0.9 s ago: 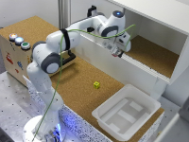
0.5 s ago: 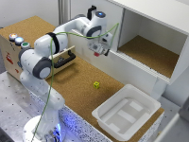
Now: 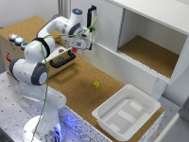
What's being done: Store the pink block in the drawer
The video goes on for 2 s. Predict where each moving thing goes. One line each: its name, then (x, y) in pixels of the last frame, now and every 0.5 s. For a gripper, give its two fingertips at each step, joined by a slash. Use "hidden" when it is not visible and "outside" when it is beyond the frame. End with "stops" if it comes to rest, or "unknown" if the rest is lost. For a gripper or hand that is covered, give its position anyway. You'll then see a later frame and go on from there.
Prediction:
pink block: (75, 50) (59, 48) (50, 49) (48, 52) hidden
gripper: (78, 45)/(74, 44) (62, 43)/(58, 43) (53, 45)/(49, 45) (50, 48)/(47, 49) (51, 50)/(48, 51)

